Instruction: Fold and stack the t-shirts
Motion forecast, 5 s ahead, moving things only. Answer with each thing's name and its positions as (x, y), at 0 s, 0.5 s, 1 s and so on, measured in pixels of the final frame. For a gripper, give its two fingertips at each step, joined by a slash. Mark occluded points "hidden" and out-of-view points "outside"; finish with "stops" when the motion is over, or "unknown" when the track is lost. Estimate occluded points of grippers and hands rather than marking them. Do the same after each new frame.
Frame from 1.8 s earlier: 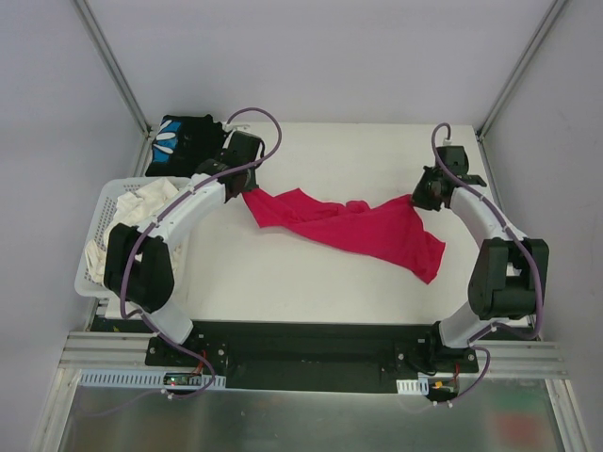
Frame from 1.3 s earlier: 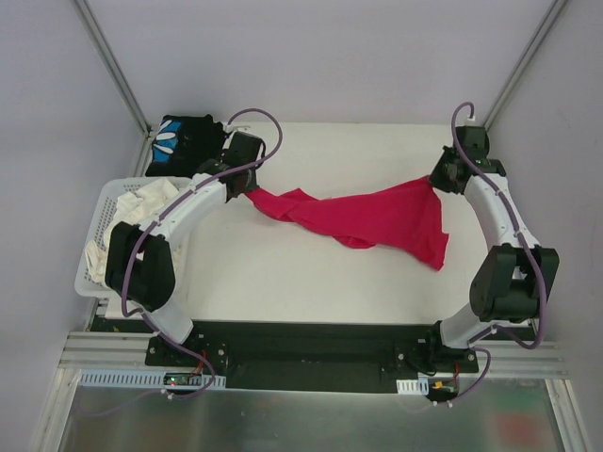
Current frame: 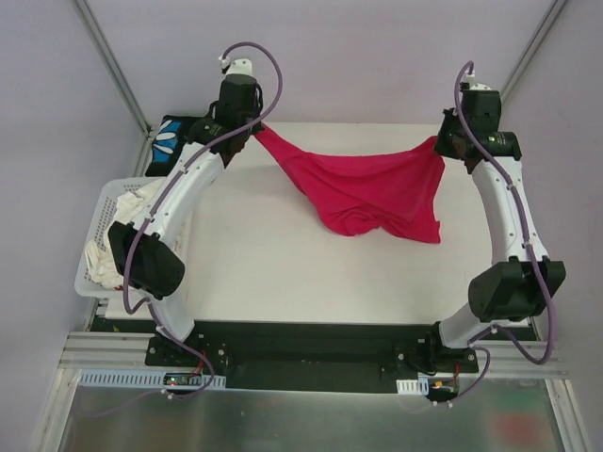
red t-shirt: (367, 188) (352, 183) (338, 178) (338, 148) (339, 117) (337, 125) (337, 159) (337, 193) (338, 215) stops
robot's left gripper: (247, 117)/(248, 117) (205, 88)/(206, 88) (191, 112)/(193, 112) (184, 46)/(186, 46) (176, 1)/(178, 1) (196, 36)/(198, 36) (168, 53)/(170, 53) (104, 121)/(106, 121) (200, 39)/(202, 39) (198, 36)/(200, 36) (172, 146)/(174, 146)
robot's right gripper: (439, 147)/(439, 147) (459, 132)/(459, 132) (477, 127)/(477, 127) (498, 57)/(498, 57) (521, 8)/(521, 8) (486, 69)/(486, 69) (522, 92)/(522, 92) (544, 166)/(544, 166) (459, 77)/(459, 77) (456, 83)/(456, 83) (477, 150)/(477, 150)

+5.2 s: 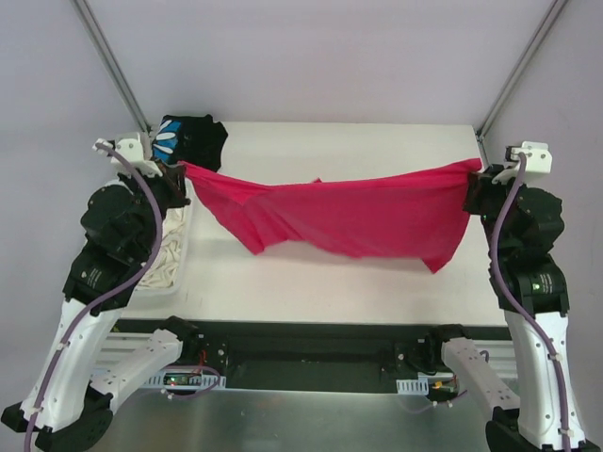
red t-shirt: (344, 215) (334, 241) (337, 169) (337, 142) (339, 169) (337, 229) (330, 186) (330, 129) (317, 108) (304, 183) (306, 183)
robot's left gripper: (180, 163)/(181, 163) (217, 139)/(218, 139) (226, 76)/(228, 76) (217, 53)/(218, 53) (191, 107)/(192, 107) (183, 153)/(185, 153) (220, 93)/(221, 93) (217, 47)/(218, 47) (169, 58)/(175, 58) (160, 124)/(204, 124) (201, 148)/(237, 148)
robot's right gripper: (472, 173)/(472, 173) (451, 161)/(451, 161) (444, 123)/(444, 123) (453, 109)/(453, 109) (468, 147)/(468, 147) (462, 183)/(462, 183) (433, 121)/(433, 121) (441, 49)/(441, 49) (457, 85)/(457, 85) (449, 127)/(489, 130) (425, 152)/(450, 154)

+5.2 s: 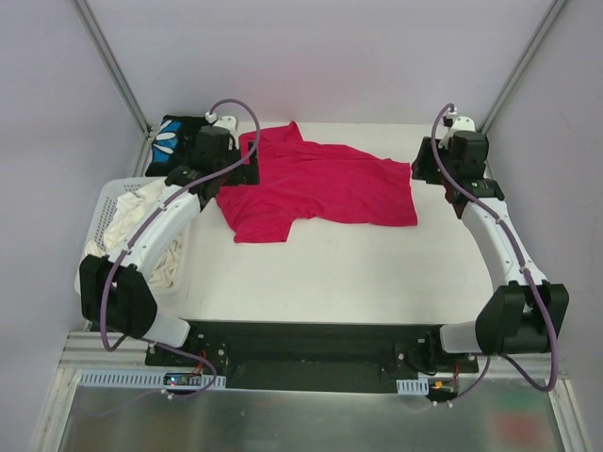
robot's left gripper: (222, 172)/(256, 172) (240, 192)/(272, 192) (244, 199)/(276, 199) (242, 229)/(274, 227) (240, 226)/(272, 222) (233, 233)/(265, 226) (227, 240)/(258, 231) (230, 237)/(259, 228) (208, 241)/(236, 228) (216, 241)/(243, 230) (224, 243)/(247, 236)
robot's right gripper: (414, 166)/(432, 168) (396, 175)/(414, 178) (391, 186)/(408, 189) (392, 182)/(409, 185) (402, 180)/(417, 183) (406, 182)/(421, 185) (408, 184)/(421, 187) stops

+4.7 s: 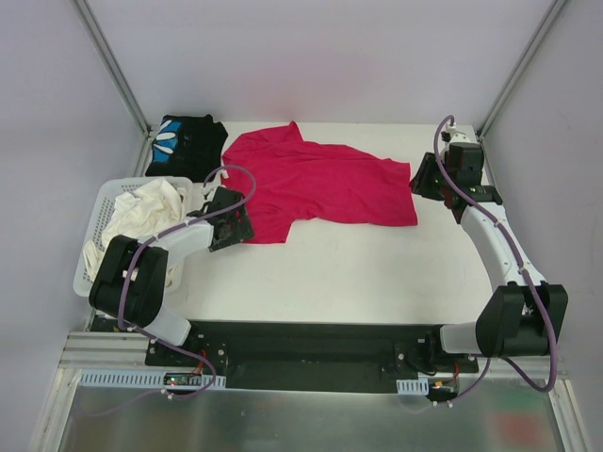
robot's left gripper: (222, 244)/(247, 236) (228, 239)/(244, 235) (233, 239)/(240, 237) (239, 239)/(241, 239) (243, 234)/(245, 234) stops
robot's right gripper: (411, 184)/(421, 186) (412, 184)/(421, 186) (413, 183)/(421, 185) (415, 184)/(421, 186) (407, 203)/(420, 207) (407, 213)/(422, 218) (407, 218)/(422, 224) (407, 219)/(421, 225) (407, 214)/(421, 220) (410, 220)/(414, 221) (416, 219)/(416, 219)

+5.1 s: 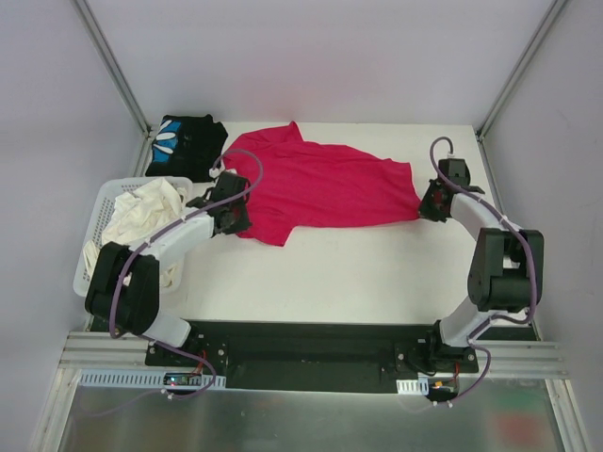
red t-shirt: (309, 185) (316, 182) (318, 186) (320, 194) (322, 201) stops
robot's left gripper: (242, 226)/(244, 226) (231, 191)/(232, 190) (226, 202)/(227, 202) (230, 214)/(231, 214) (230, 222)/(231, 222) (234, 223)/(235, 223) (233, 215)/(234, 215) (231, 213)/(232, 213) stops
robot's right gripper: (423, 215)/(423, 215) (434, 214)/(434, 214) (439, 225)/(439, 225) (442, 244)/(442, 244) (440, 247)/(440, 247) (438, 244)/(438, 244) (445, 236)/(445, 236) (444, 236)/(444, 236) (442, 232)/(443, 232) (433, 224)/(444, 230) (418, 237)/(428, 241)

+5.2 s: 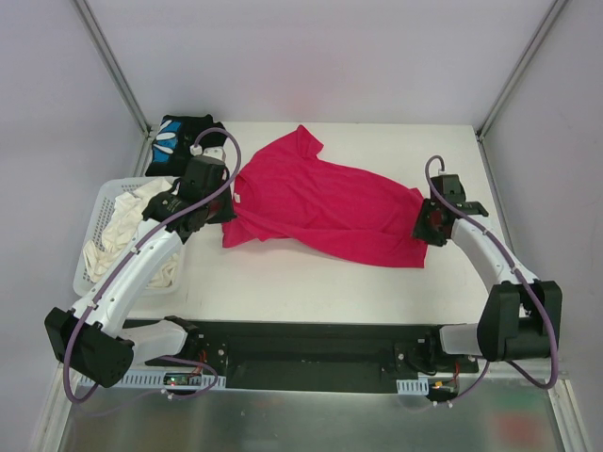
robot's right gripper: (416, 238)/(425, 241) (415, 241)/(423, 244) (415, 249)/(423, 252) (414, 246)/(422, 250) (411, 247)/(419, 250) (410, 247)/(418, 250) (413, 251)/(415, 252) (414, 252)/(414, 252) (417, 239)/(417, 239) (438, 222)/(438, 222) (452, 221)/(452, 221)

